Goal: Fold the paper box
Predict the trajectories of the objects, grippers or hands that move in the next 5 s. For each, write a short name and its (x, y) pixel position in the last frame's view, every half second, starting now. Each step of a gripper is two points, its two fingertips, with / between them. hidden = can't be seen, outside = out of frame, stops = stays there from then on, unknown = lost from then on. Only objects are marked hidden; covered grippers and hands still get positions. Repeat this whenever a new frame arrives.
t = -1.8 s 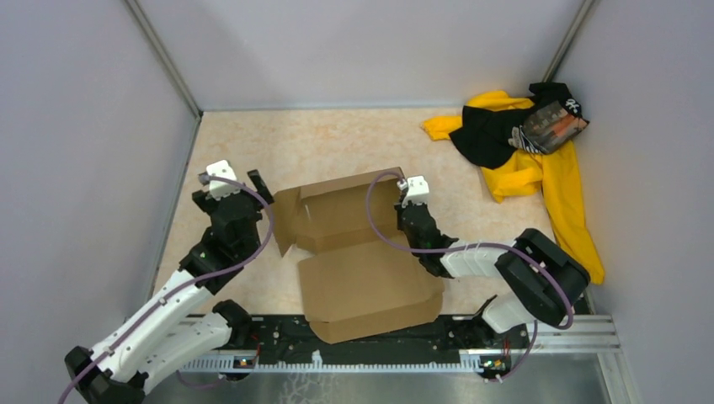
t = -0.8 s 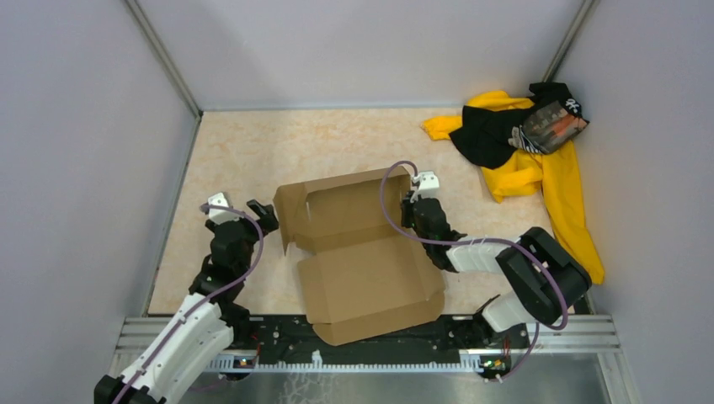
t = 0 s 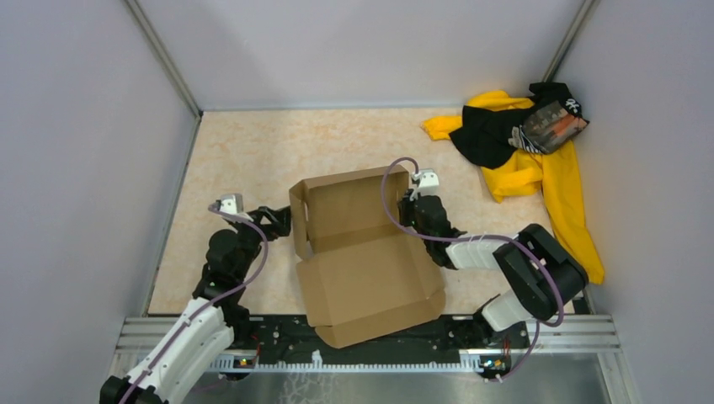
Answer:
brown cardboard box: (364, 254) (361, 253) (359, 252) (357, 252) (352, 252) (349, 252) (347, 251) (344, 249) (345, 250) (344, 254) (342, 257)
robot's left gripper: (264, 208)/(289, 205) (273, 211)/(297, 212) (279, 217)/(300, 219) (284, 220)/(304, 222) (288, 221)/(305, 223) (286, 222)/(303, 221) (289, 223)/(307, 222) (283, 221)/(302, 217) stops
robot's right gripper: (399, 202)/(400, 202) (396, 200)/(397, 200) (393, 198)/(394, 198) (392, 198)/(393, 197) (387, 197)/(388, 197) (386, 198)/(387, 198) (386, 200)/(387, 200) (387, 200)/(388, 200) (388, 200)/(388, 200) (385, 203)/(386, 203) (384, 206)/(385, 206)

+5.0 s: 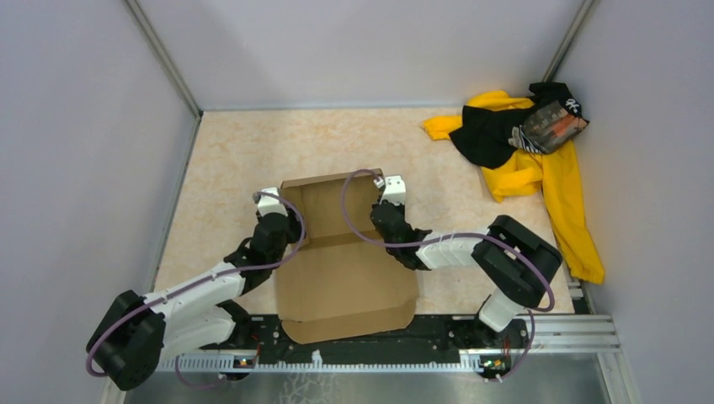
robot's left gripper: (285, 219)/(301, 216) (286, 214)/(291, 213) (286, 213)/(290, 212) (285, 209)/(290, 209) (286, 208)/(295, 207) (293, 215)/(296, 215) (295, 216)/(296, 216) (294, 214)/(294, 214) (292, 211)/(293, 211) (297, 208)/(297, 208) (290, 208)/(298, 207)
robot's right gripper: (384, 206)/(385, 206) (384, 208)/(385, 208) (385, 207)/(386, 207) (388, 206)/(388, 206) (392, 206)/(393, 206) (392, 206)/(393, 206) (392, 207)/(393, 207) (393, 205)/(394, 205) (393, 199)/(393, 199) (397, 199)/(398, 199) (399, 203)/(402, 203)

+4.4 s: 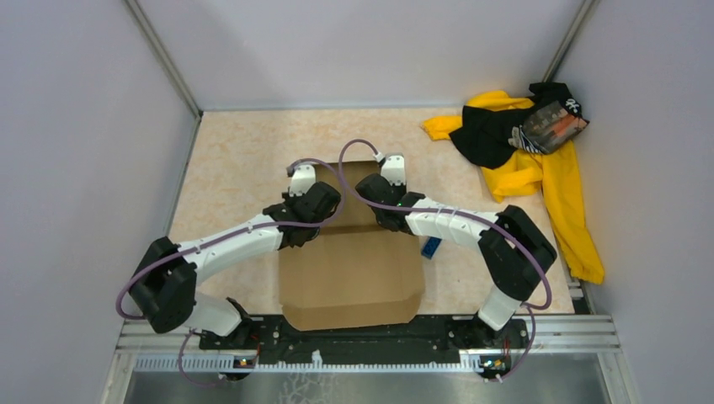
robot's left gripper: (296, 207)/(297, 207) (291, 207)/(298, 206) (287, 208)/(296, 207) (281, 209)/(290, 207) (276, 205)/(284, 203) (276, 204)/(284, 202) (276, 207)/(285, 206) (276, 209)/(285, 207) (275, 209)/(284, 207) (275, 209)/(284, 207) (271, 203)/(282, 201)
robot's right gripper: (397, 199)/(398, 199) (399, 203)/(401, 203) (393, 205)/(399, 204) (398, 209)/(399, 209) (391, 202)/(394, 202) (385, 199)/(401, 199) (387, 197)/(404, 196) (386, 203)/(403, 202) (385, 205)/(396, 205) (388, 202)/(397, 202) (383, 190)/(384, 190)

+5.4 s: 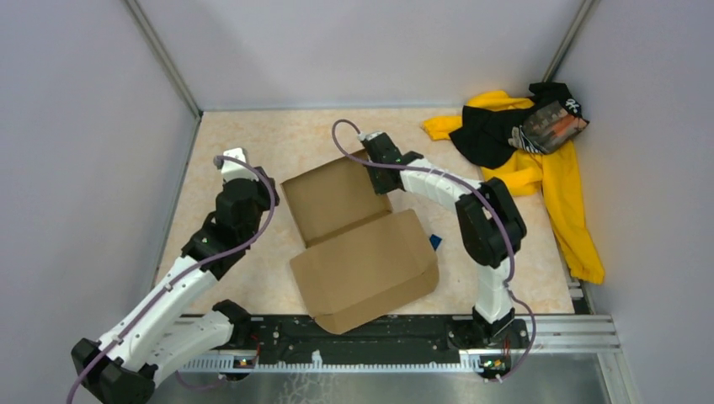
brown cardboard box: (356, 241) (361, 244) (365, 245) (364, 246) (362, 246) (363, 250) stops
robot's left gripper: (258, 182)/(271, 179) (265, 188)/(277, 186) (269, 191)/(281, 188) (269, 191)/(281, 188) (269, 193)/(281, 190) (268, 190)/(279, 188) (268, 190)/(279, 188) (265, 190)/(277, 188) (263, 191)/(275, 188) (261, 190)/(273, 187) (253, 190)/(267, 186)
robot's right gripper: (381, 189)/(381, 189) (386, 195)/(387, 195) (389, 191)/(389, 190) (390, 190)/(390, 190) (386, 194)/(392, 191) (385, 197)/(398, 192) (387, 187)/(403, 182) (360, 186)/(373, 170) (340, 192)/(346, 173) (317, 191)/(320, 173) (315, 191)/(315, 182)

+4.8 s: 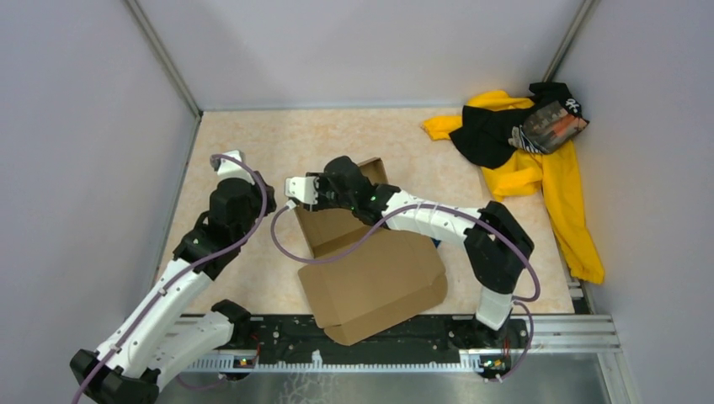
brown cardboard box: (364, 252) (368, 256) (347, 271) (334, 262) (325, 243) (324, 231) (322, 211) (320, 204) stops
robot's left gripper: (257, 191)/(270, 187) (251, 190)/(265, 186) (249, 190)/(263, 185) (248, 190)/(263, 186) (247, 189)/(262, 184) (244, 187)/(259, 183) (244, 188)/(259, 183) (245, 189)/(262, 184) (244, 192)/(263, 186) (236, 193)/(264, 184) (217, 191)/(245, 176)
robot's right gripper: (316, 193)/(317, 181) (314, 191)/(314, 185) (317, 190)/(317, 189) (340, 173)/(340, 173) (372, 177)/(372, 176) (392, 188)/(392, 188) (400, 193)/(400, 193) (396, 194)/(398, 195) (393, 194)/(399, 194) stops

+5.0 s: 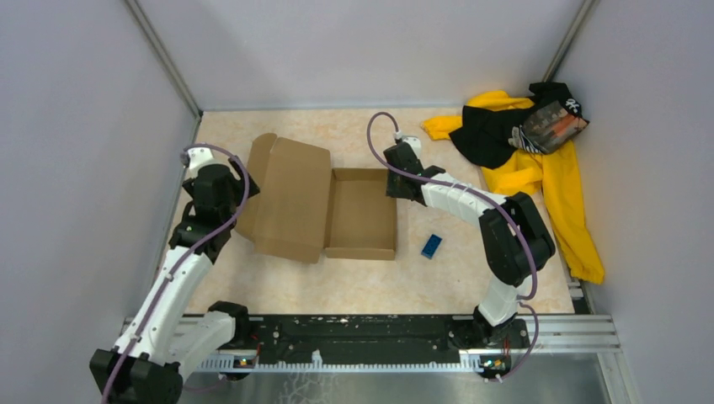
brown cardboard box: (317, 203) (316, 203) (318, 201) (332, 194) (334, 197) (338, 201) (345, 201) (354, 196) (369, 194) (381, 189) (384, 189)
robot's left gripper: (217, 191)/(245, 176) (242, 189)/(265, 178) (260, 179)/(260, 178) (284, 159)/(284, 159) (285, 157)/(285, 157) (301, 165)/(301, 165) (319, 145)/(319, 145) (352, 142)/(353, 144) (379, 145)/(380, 147) (395, 135)/(396, 137) (391, 134)/(394, 144)
robot's right gripper: (390, 189)/(397, 190) (388, 188)/(395, 189) (389, 188)/(396, 188) (408, 170)/(416, 171) (406, 192)/(413, 190) (399, 186)/(405, 182) (407, 188)/(414, 185) (423, 189)/(431, 188) (431, 186)/(439, 186) (436, 189)/(445, 190) (445, 165)/(458, 166)

